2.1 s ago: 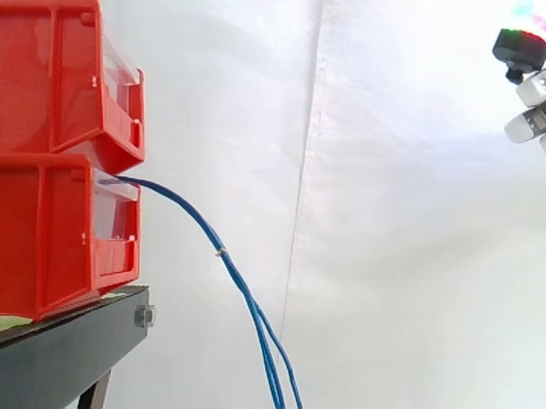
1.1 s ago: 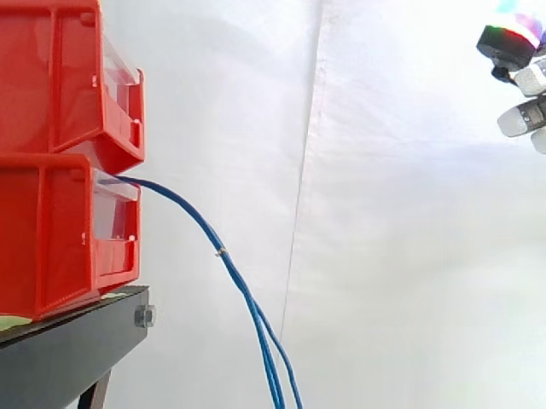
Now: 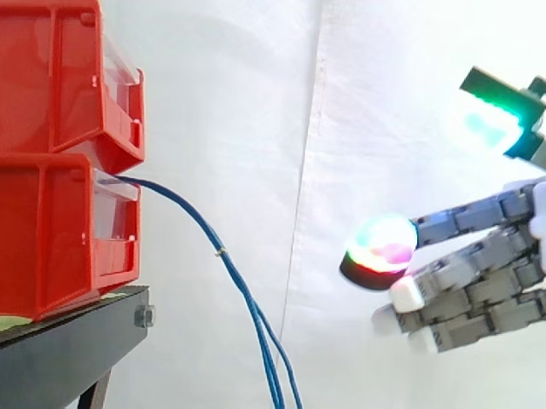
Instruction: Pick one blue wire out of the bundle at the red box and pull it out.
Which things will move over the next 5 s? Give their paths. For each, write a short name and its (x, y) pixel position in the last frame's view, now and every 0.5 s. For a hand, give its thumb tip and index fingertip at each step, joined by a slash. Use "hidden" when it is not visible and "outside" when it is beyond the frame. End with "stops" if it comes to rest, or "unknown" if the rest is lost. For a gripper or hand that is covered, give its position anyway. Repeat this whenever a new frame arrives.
blue wire: (229, 261) (229, 261) (229, 261) (229, 261) (234, 260) (257, 259) (263, 257) (264, 256) (269, 249) (273, 244) (273, 248)
blue wire: (227, 261) (227, 261) (227, 261) (227, 261) (232, 260) (251, 256) (256, 253) (257, 252) (261, 247) (264, 243) (266, 245)
blue wire: (226, 261) (226, 261) (226, 261) (226, 261) (231, 260) (249, 255) (254, 252) (255, 251) (254, 243) (254, 238) (262, 241)
five-fingered robot hand: (471, 126)/(375, 235) (384, 180)/(289, 285) (301, 216)/(201, 320) (279, 211)/(192, 304) (275, 212)/(200, 290) (262, 218)/(217, 257) (258, 226)/(222, 254) (257, 230)/(224, 250) (255, 224)/(223, 240) (255, 218)/(224, 233) (255, 212)/(232, 240)

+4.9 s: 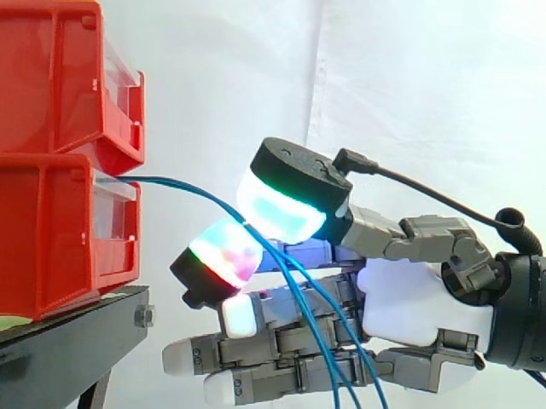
blue wire: (273, 248) (275, 248) (270, 251) (269, 255) (274, 253) (280, 246) (288, 242) (292, 242) (285, 246) (291, 243) (287, 243)
blue wire: (266, 245) (267, 247) (264, 250) (262, 251) (268, 247) (275, 243) (281, 240) (283, 240) (278, 243) (284, 240) (283, 240)
blue wire: (262, 240) (264, 244) (260, 245) (258, 248) (265, 245) (271, 240) (276, 237) (278, 236) (275, 240) (282, 237) (279, 238)
five-fingered robot hand: (256, 210)/(230, 239) (253, 217)/(238, 245) (253, 223)/(238, 246) (268, 258)/(232, 247) (266, 222)/(246, 252) (265, 217)/(248, 242) (269, 215)/(254, 237) (278, 216)/(259, 236) (284, 215)/(252, 240) (275, 214)/(259, 237) (277, 218)/(260, 238)

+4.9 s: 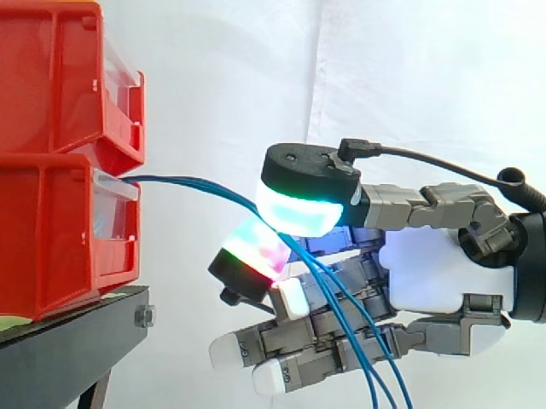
blue wire: (289, 241) (276, 251) (282, 246) (304, 228) (331, 184) (328, 203) (337, 210) (342, 202) (339, 203) (341, 202) (338, 199)
blue wire: (285, 239) (273, 248) (278, 245) (299, 226) (324, 183) (323, 201) (329, 207) (332, 199) stops
blue wire: (282, 236) (270, 245) (276, 242) (297, 225) (322, 182) (320, 200) (327, 206) (331, 199) (328, 199) (330, 199) (326, 196)
five-fingered robot hand: (276, 215)/(262, 236) (283, 233)/(253, 248) (281, 211)/(256, 244) (279, 195)/(266, 216) (286, 144)/(269, 166) (295, 156)/(272, 186) (299, 167)/(279, 193) (295, 168)/(283, 187) (296, 170)/(282, 188) (295, 166)/(282, 186) (294, 164)/(284, 184)

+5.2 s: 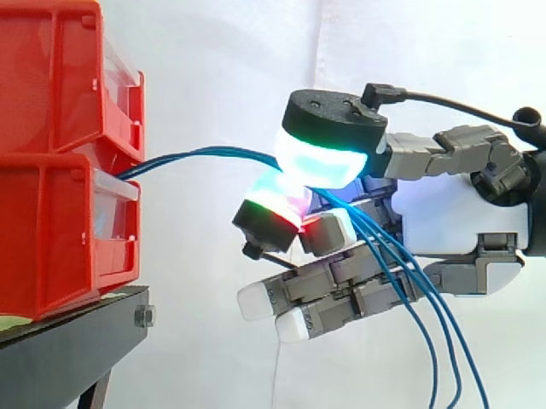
blue wire: (334, 199) (341, 197) (340, 197) (340, 196) (340, 197) (340, 199) (334, 205) (324, 205) stops
blue wire: (328, 197) (332, 195) (332, 194) (332, 194) (332, 194) (332, 196) (324, 202) (317, 206) stops
blue wire: (322, 194) (329, 195) (328, 194) (328, 194) (328, 194) (329, 195) (321, 201) (314, 206) stops
five-fingered robot hand: (295, 166)/(284, 183) (293, 148)/(284, 182) (291, 156)/(285, 181) (290, 156)/(285, 181) (290, 157)/(286, 181) (290, 160)/(286, 183) (291, 167)/(281, 190) (292, 171)/(276, 192) (291, 170)/(275, 188) (293, 171)/(274, 188) (296, 175)/(274, 190)

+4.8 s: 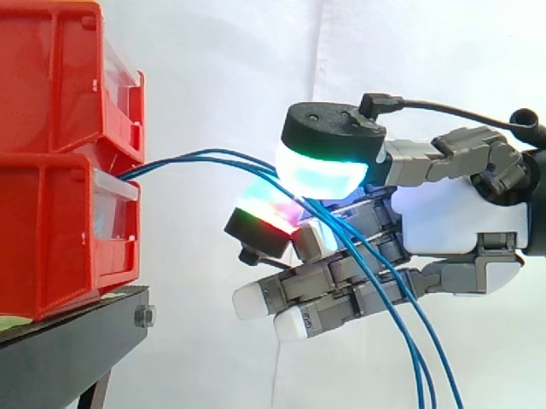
blue wire: (319, 204) (327, 202) (335, 201) (340, 200) (341, 200) (341, 198) (336, 195) stops
blue wire: (314, 210) (320, 206) (325, 202) (329, 199) (334, 199) (339, 198) (336, 197) (341, 202) (333, 196) stops
blue wire: (311, 208) (317, 205) (324, 202) (328, 200) (333, 200) (318, 209) (266, 236) (227, 251) stops
five-fingered robot hand: (296, 178)/(273, 191) (297, 170)/(276, 188) (298, 162)/(280, 186) (296, 155)/(282, 184) (292, 154)/(285, 185) (294, 159)/(289, 185) (295, 159)/(289, 182) (300, 165)/(289, 181) (288, 124)/(289, 181) (293, 133)/(289, 182) (293, 138)/(288, 181)

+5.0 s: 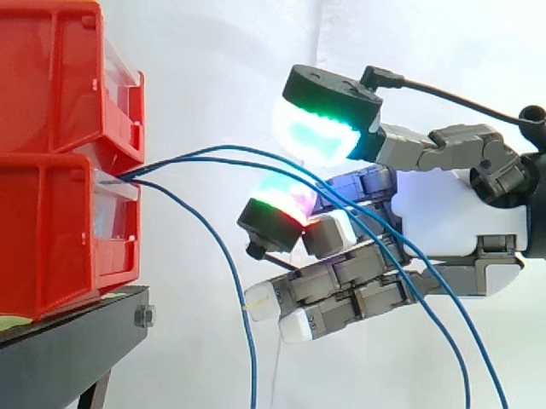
blue wire: (337, 194) (343, 191) (338, 186) (334, 170) (323, 160) (321, 158) (320, 161) stops
blue wire: (330, 199) (329, 192) (324, 187) (300, 230) (237, 255) (232, 255) (234, 255) (236, 255) stops
five-fingered robot hand: (293, 138)/(288, 181) (291, 143)/(288, 175) (291, 143)/(286, 169) (288, 122)/(281, 149) (289, 122)/(279, 146) (288, 121)/(278, 146) (288, 124)/(279, 149) stops

